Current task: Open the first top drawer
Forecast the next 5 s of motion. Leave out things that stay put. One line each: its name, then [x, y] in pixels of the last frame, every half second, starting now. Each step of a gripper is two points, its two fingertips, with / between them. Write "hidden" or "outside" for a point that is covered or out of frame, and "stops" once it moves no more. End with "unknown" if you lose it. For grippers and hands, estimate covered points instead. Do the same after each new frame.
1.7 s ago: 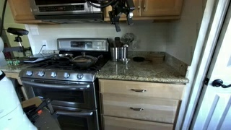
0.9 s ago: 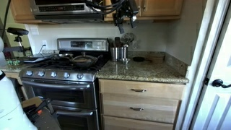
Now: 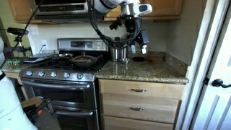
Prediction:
gripper: [144, 54]/[135, 53] [142, 65]/[134, 62] [144, 77]/[138, 70] [145, 80]/[139, 73] [143, 87]/[139, 79] [143, 93]/[140, 84] [142, 94]/[139, 85] [141, 98]/[138, 89] stops

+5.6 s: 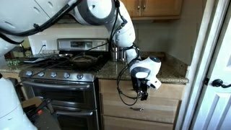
gripper: [142, 100]/[140, 91] [142, 100]/[140, 91] [143, 100]/[140, 91] [149, 114]/[142, 106] [148, 114]/[141, 105] [142, 103]/[137, 94] [139, 98]/[136, 89] [139, 97]/[136, 88] [140, 100]/[137, 90] [141, 101]/[139, 91] [142, 101]/[140, 91]

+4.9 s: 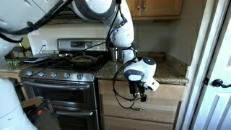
gripper: [142, 101]/[139, 91] [142, 102]/[140, 92] [142, 102]/[140, 93] [143, 102]/[140, 93] [143, 102]/[140, 93] [142, 101]/[140, 93] [140, 99]/[138, 96] [142, 107]/[140, 105] [145, 104]/[141, 98] [145, 97]/[139, 90] [145, 98]/[139, 91]

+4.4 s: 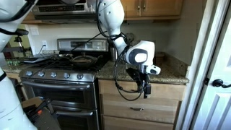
gripper: [145, 98]/[139, 91] [145, 98]/[139, 90] [145, 101]/[139, 93] [141, 101]/[137, 91] [141, 99]/[137, 89] [141, 99]/[138, 89] [141, 99]/[137, 89] [142, 98]/[138, 88] [142, 98]/[139, 88] [141, 98]/[139, 89] [141, 100]/[139, 90]

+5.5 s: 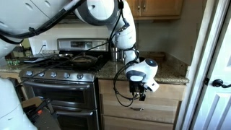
wooden drawer with metal handle: [141, 91] [141, 90] [141, 90] [141, 90] [141, 90] [141, 90] [141, 91] [142, 93] [142, 94] [143, 97] [144, 98]
gripper: [141, 100]/[139, 91] [141, 101]/[140, 92] [141, 102]/[140, 92] [141, 101]/[140, 92] [140, 99]/[140, 92] [140, 98]/[140, 92] [140, 95]/[140, 93] [141, 97]/[141, 96] [141, 102]/[141, 100] [143, 112]/[142, 106] [143, 113]/[138, 103]

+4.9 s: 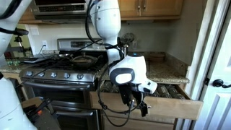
wooden drawer with metal handle: [144, 98] [144, 98] [144, 98] [144, 98] [144, 98] [144, 98] [144, 99] [145, 103] [146, 107] [147, 110] [147, 111]
gripper: [144, 115]/[139, 106] [140, 106]/[134, 96] [139, 92]/[133, 83] [141, 94]/[137, 85] [140, 99]/[137, 90] [140, 103]/[138, 95] [143, 108]/[140, 99] [144, 115]/[141, 105] [144, 125]/[141, 114] outside/[142, 120] [141, 123]/[140, 109]

